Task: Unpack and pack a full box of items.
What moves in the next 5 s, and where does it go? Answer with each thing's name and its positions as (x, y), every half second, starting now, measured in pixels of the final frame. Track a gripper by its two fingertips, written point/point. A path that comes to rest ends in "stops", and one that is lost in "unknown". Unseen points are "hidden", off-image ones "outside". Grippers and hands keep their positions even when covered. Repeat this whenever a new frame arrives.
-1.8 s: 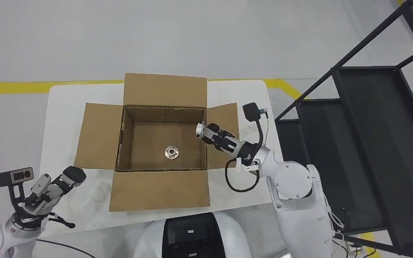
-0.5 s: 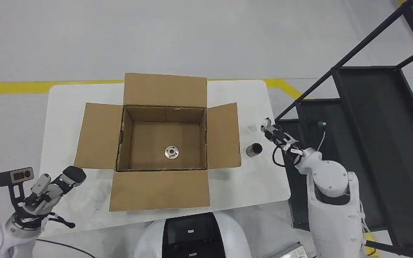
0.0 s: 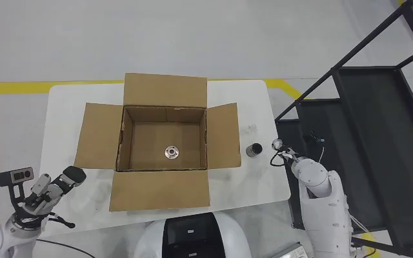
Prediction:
silver metal ring: (277, 144) (272, 153) (267, 154) (265, 155) hidden hidden hidden hidden (265, 155) stops
robot's right gripper: (279, 146)/(279, 146) (276, 153)/(276, 153) (265, 148)/(276, 155) (270, 114)/(283, 134) (236, 123)/(248, 129) (204, 130)/(225, 131) (204, 130)/(225, 131) (157, 141)/(188, 127) (152, 157)/(184, 137) (156, 158)/(181, 142) (154, 160)/(176, 150)

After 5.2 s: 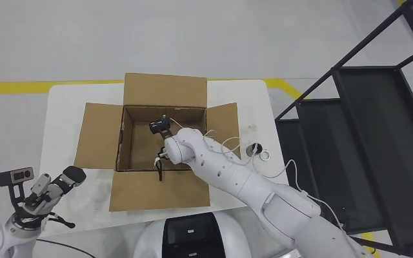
metal flange with holes: hidden hidden hidden hidden hidden (183, 126) (199, 139) (219, 156) (239, 172) (242, 172) (244, 172)
robot's right gripper: (156, 156)/(180, 147) (157, 155)/(181, 146) (161, 154)/(178, 148) (167, 151)/(171, 149) (156, 138)/(161, 137) (175, 128)/(179, 127) (223, 121)/(228, 121) (251, 141)/(255, 143) (244, 172)/(248, 173) (238, 171)/(241, 172) (244, 169)/(248, 171)

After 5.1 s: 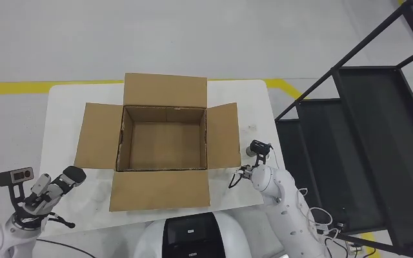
robot's right gripper: (243, 169)/(247, 171) (244, 167)/(248, 168) (236, 164)/(257, 174) (242, 147)/(270, 164) (225, 125)/(244, 141) (248, 134)/(271, 154) (235, 155)/(264, 171) (234, 160)/(259, 173) (232, 164)/(255, 176) (236, 166)/(249, 174) (239, 168)/(243, 170)

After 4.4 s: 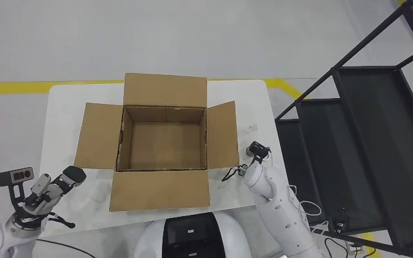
metal flange with holes: (245, 171) (245, 171) (245, 171) (243, 171) (241, 171) (239, 171) (243, 164) (245, 147) (242, 112) (184, 126) (176, 143)
robot's right gripper: (236, 166)/(249, 174) (240, 168)/(243, 171) (240, 170)/(243, 172) (229, 165)/(250, 178) (233, 168)/(243, 174) (236, 169)/(241, 172) (239, 166)/(244, 169) (251, 150)/(256, 153) (240, 112)/(245, 114) (176, 125)/(182, 124) (171, 145)/(178, 142)

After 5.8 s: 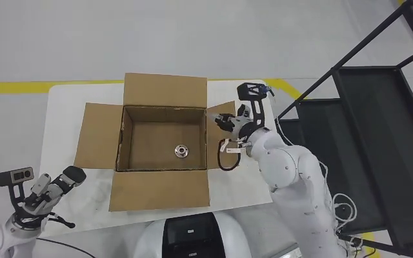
silver metal ring: hidden hidden hidden hidden (265, 155) (265, 155) (265, 155) (265, 156) (265, 157) (265, 157) (254, 148)
robot's right gripper: (204, 113)/(240, 111) (244, 131)/(277, 143) (245, 139)/(277, 152) (240, 138)/(272, 150) (266, 138)/(293, 157) (272, 149)/(290, 162) (266, 153)/(281, 165) (262, 153)/(274, 163) (263, 153)/(271, 161) (268, 157)/(268, 158) (282, 138)/(282, 139)

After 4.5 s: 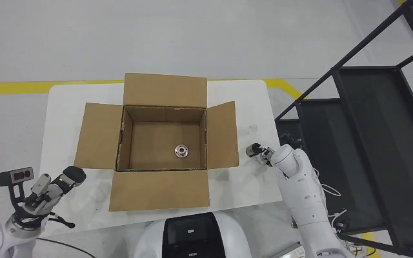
silver metal ring: (265, 157) (254, 148) (244, 138) (229, 136) (211, 138) (184, 148) (172, 153) (180, 157) stops
robot's right gripper: (268, 157)/(268, 158) (282, 138)/(282, 139) (252, 131)/(253, 131) (239, 134)/(239, 134) (216, 138)/(216, 138) (186, 148)/(187, 148) (177, 132)/(197, 141) (232, 109)/(245, 127) (248, 119)/(263, 141) (253, 134)/(277, 155) (243, 137)/(268, 155)

